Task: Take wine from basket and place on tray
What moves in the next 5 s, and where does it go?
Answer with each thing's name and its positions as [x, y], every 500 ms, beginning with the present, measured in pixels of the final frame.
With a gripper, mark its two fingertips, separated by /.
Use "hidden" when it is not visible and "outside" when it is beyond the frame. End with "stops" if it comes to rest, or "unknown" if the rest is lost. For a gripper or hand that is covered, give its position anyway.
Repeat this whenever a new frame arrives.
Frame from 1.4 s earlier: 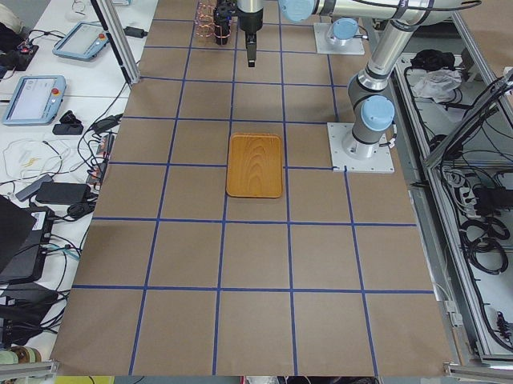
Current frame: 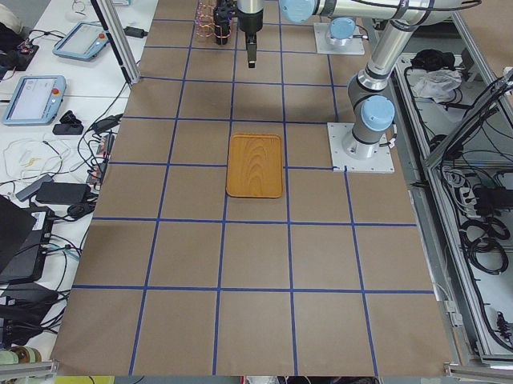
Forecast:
dark wine bottle: hidden hidden hidden hidden hidden hidden hidden hidden hidden [258, 54] [262, 66]
robot's right gripper: outside outside outside outside outside outside outside outside outside [263, 41]/[265, 37] [268, 57]/[270, 53]

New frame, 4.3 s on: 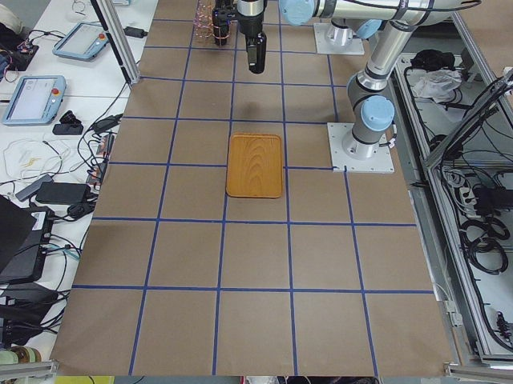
dark wine bottle: [256, 50] [261, 61] [265, 73] [267, 79] stops
robot's left gripper: [253, 70]/[251, 53] [253, 71]/[251, 54] [253, 71]/[251, 55] [253, 71]/[251, 55] [253, 71]/[251, 55] [251, 71]/[250, 55] [252, 71]/[250, 55] [258, 58]/[259, 43] [268, 56]/[269, 41] [269, 60]/[269, 45] [269, 66]/[270, 52]
robot's right gripper: [259, 27]/[261, 23] [267, 55]/[269, 50] [268, 59]/[271, 55] [269, 61]/[271, 57] [267, 63]/[272, 55] [254, 44]/[260, 32] outside outside outside outside outside

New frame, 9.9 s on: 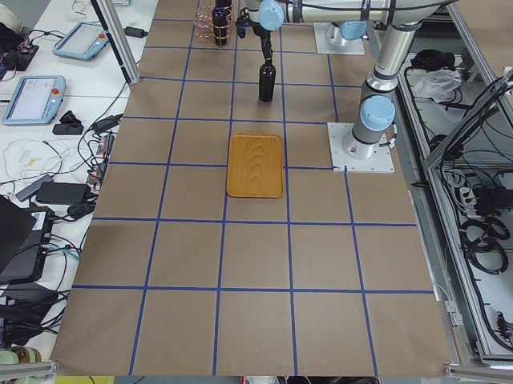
dark wine bottle: [267, 79] [267, 79] [267, 78] [264, 85] [258, 99] [252, 113] [250, 128] [252, 142] [253, 150] stops
robot's left gripper: [270, 63]/[270, 49] [272, 64]/[271, 54] [272, 63]/[271, 56] [272, 62]/[271, 57] [265, 64]/[265, 59] [254, 82]/[254, 77] [256, 113]/[256, 106] [257, 129]/[257, 122] [255, 136]/[256, 126] [249, 125]/[247, 106] [240, 90]/[238, 74]

